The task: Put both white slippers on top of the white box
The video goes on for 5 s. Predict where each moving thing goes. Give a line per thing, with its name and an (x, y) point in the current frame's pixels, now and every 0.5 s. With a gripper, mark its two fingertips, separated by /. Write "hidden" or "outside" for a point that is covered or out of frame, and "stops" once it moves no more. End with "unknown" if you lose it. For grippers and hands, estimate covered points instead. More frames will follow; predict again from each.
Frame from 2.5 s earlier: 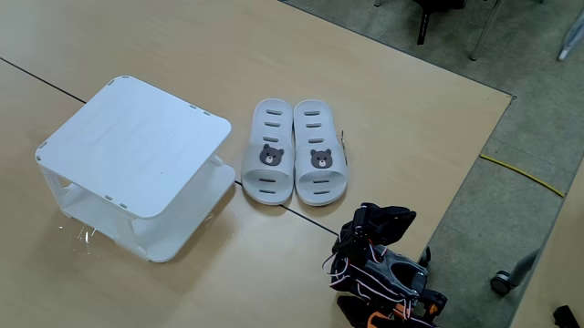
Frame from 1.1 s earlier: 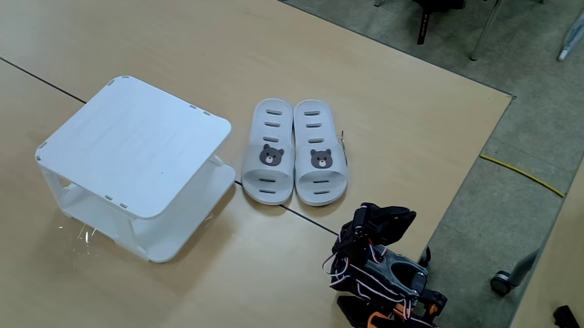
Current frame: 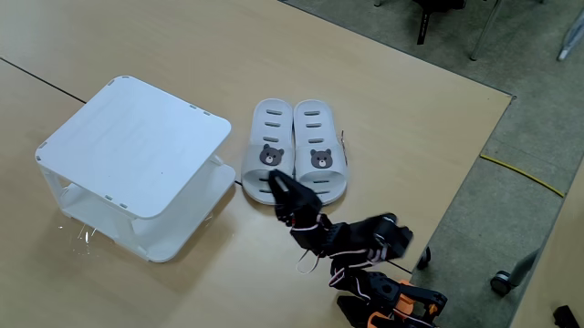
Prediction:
white slipper with bear face: (269, 152) (269, 152) (269, 152) (269, 152) (269, 152) (269, 152) (269, 152) (266, 147) (266, 141) (265, 128) (268, 81)
black robot gripper: (275, 169)/(270, 172) (246, 210)/(245, 215) (295, 184)/(293, 189) (284, 181)/(282, 186) (273, 179)/(272, 183) (266, 174)/(263, 180) (270, 160)/(266, 174) (266, 143)/(267, 164) (266, 132)/(268, 153) (270, 118)/(272, 136) (274, 71)/(274, 88)

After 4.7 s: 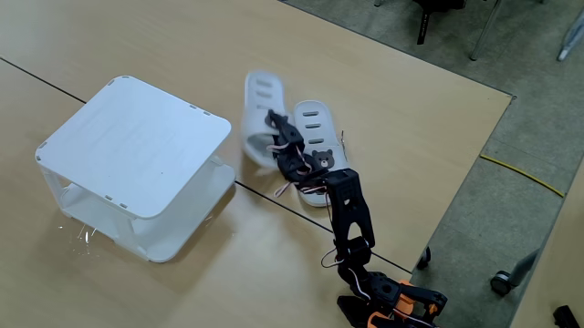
white slipper with bear face: (265, 121) (270, 55) (190, 85) (119, 165) (111, 155) (110, 166) stops
black robot gripper: (270, 110)/(272, 128) (276, 46)/(276, 62) (203, 75)/(202, 89) (130, 149)/(140, 164) (119, 141)/(127, 157) (117, 149)/(123, 169) (128, 150)/(131, 175) (155, 137)/(155, 155) (193, 124)/(190, 130) (244, 144)/(239, 147) (252, 174)/(249, 179)

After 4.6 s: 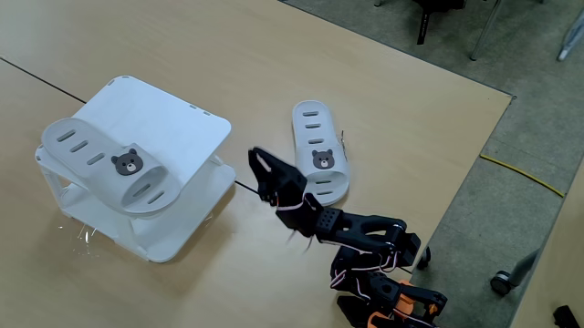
white slipper with bear face: (320, 154) (320, 154) (320, 154) (320, 154) (320, 154) (320, 154) (320, 154) (319, 135) (317, 111) (305, 95) (271, 101)
black robot gripper: (255, 148)/(249, 150) (252, 181)/(249, 186) (282, 187)/(281, 192) (321, 175)/(318, 180) (325, 173)/(323, 181) (322, 162)/(320, 176) (318, 151)/(316, 171) (321, 128)/(318, 149) (324, 103)/(321, 122) (318, 86)/(315, 104) (290, 89)/(288, 108)

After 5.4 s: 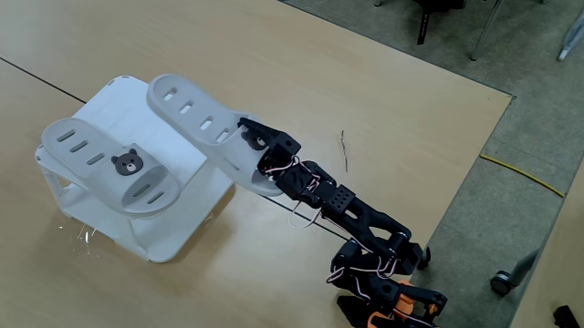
white slipper with bear face: (217, 135) (198, 136) (163, 124) (150, 122) (150, 125) (150, 128) (153, 131) (158, 133) (162, 134) stops
black robot gripper: (240, 118)/(245, 141) (214, 117)/(220, 138) (175, 104)/(182, 125) (159, 102)/(165, 123) (158, 105)/(165, 126) (158, 107)/(165, 130) (161, 111)/(167, 136) (167, 116)/(170, 143) (181, 122)/(182, 150) (213, 132)/(209, 160) (266, 127)/(259, 138)

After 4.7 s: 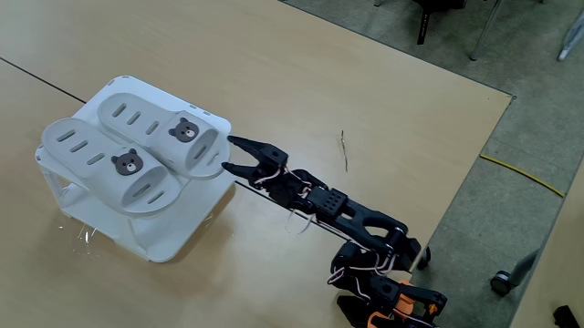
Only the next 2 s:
black robot gripper: (228, 138)/(222, 164) (291, 119)/(284, 121) (372, 183)/(363, 179) (413, 217)/(407, 212) (413, 217)/(407, 212)

